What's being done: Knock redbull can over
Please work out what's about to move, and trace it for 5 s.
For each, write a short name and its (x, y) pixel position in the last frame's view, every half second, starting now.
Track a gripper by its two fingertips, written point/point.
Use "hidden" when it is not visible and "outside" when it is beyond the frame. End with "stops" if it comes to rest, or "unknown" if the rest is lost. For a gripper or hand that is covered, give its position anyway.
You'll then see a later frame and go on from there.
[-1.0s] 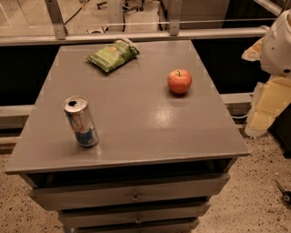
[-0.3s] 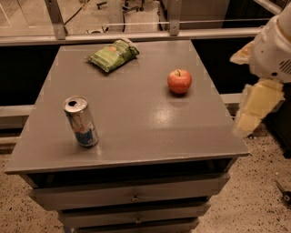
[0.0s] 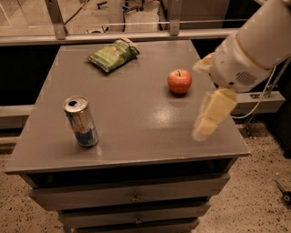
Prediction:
silver and blue Red Bull can: (81, 122) (81, 122) (81, 122) (81, 122) (81, 122) (81, 122) (89, 113) (98, 101) (106, 99) (114, 103) (120, 103)
gripper with yellow fingers: (198, 137)/(194, 68) (148, 144)/(146, 76) (107, 157)/(108, 86) (89, 159)/(95, 90) (73, 155)/(82, 95) (69, 138)/(77, 104) (76, 122)/(83, 99) (89, 112)/(93, 90) (100, 113)/(100, 90) (110, 117)/(109, 94) (115, 118)/(115, 95)

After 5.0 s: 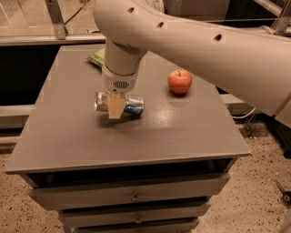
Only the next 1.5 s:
gripper with yellow fingers: (115, 118)/(115, 95) (115, 121)/(115, 87) (120, 124)/(120, 75) (138, 119)/(137, 68)

